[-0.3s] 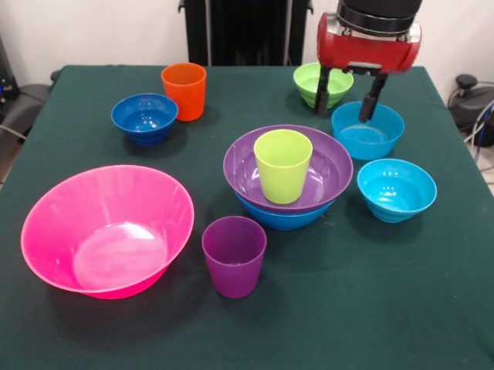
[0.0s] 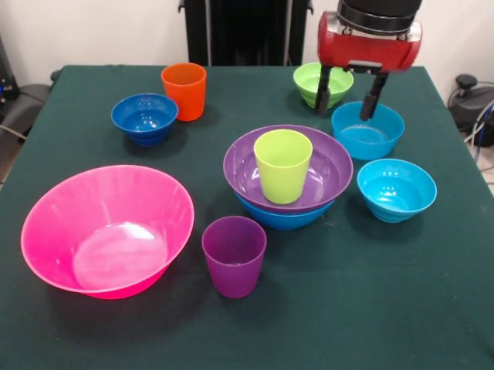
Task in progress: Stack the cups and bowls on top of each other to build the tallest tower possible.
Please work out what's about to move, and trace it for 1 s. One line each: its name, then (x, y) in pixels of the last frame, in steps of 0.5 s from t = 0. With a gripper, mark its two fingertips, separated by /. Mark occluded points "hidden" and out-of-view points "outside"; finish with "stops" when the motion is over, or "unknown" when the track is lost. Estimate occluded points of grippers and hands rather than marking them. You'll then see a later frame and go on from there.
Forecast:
gripper: (366, 116)/(332, 112) (424, 139)/(389, 133) (461, 179)/(429, 172)

